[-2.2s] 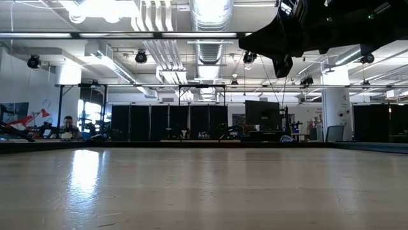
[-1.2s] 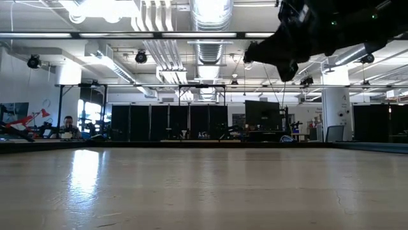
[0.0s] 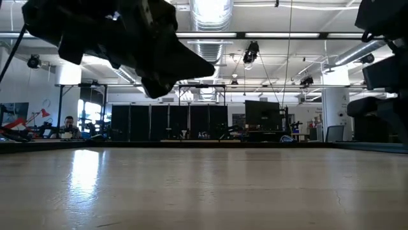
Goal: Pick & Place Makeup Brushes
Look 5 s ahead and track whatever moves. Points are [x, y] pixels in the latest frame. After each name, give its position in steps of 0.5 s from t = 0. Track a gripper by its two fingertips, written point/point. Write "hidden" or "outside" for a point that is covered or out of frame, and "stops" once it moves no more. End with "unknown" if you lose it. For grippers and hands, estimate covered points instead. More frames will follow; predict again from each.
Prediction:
black-handled makeup brush: hidden hidden hidden hidden hidden [393, 155] [394, 168] [395, 168] [387, 161] [335, 127] [269, 79]
robot's left gripper: [209, 69]/[209, 69] [216, 89]/[217, 84] [214, 95]/[215, 90] [213, 97]/[214, 92] [212, 99]/[213, 94] [216, 89]/[217, 81] [241, 62]/[243, 47] [238, 72]/[240, 58] [236, 77]/[238, 63] [235, 76]/[237, 65] [250, 66]/[257, 46]
robot's right gripper: outside outside outside outside outside [371, 121]/[371, 121] [356, 106]/[354, 106] [390, 169]/[364, 165] [388, 168]/[379, 168] [348, 135]/[348, 135] [289, 84]/[289, 84]

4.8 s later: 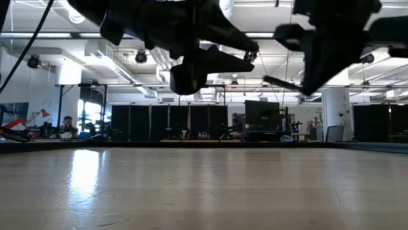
black-handled makeup brush: [285, 84] [245, 71] [238, 84] hidden hidden hidden hidden hidden hidden hidden hidden
robot's left gripper: [247, 67]/[251, 52] [246, 79]/[254, 61] [247, 79]/[252, 68] [242, 76]/[243, 75] [159, 22]/[159, 21] outside outside outside outside outside [147, 51]/[147, 51]
robot's right gripper: [310, 97]/[310, 97] [271, 74]/[271, 74] [261, 65]/[261, 65] [265, 47]/[261, 45] [274, 43]/[274, 43] [270, 51]/[270, 51] [262, 44]/[261, 44] [260, 42]/[260, 42] [260, 42]/[260, 42] [251, 51]/[251, 51] [261, 51]/[261, 51]

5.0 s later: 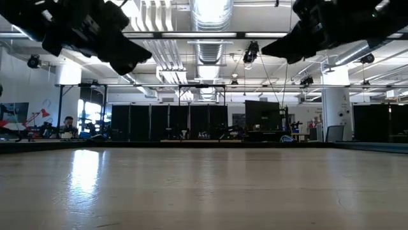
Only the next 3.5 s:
robot's left gripper: [147, 51]/[147, 51] [138, 60]/[138, 60] [119, 68]/[119, 68] [108, 72]/[108, 72] stops
robot's right gripper: [261, 51]/[261, 51] [300, 58]/[300, 58] [315, 65]/[315, 65] [317, 62]/[317, 62] [313, 65]/[313, 65] stops

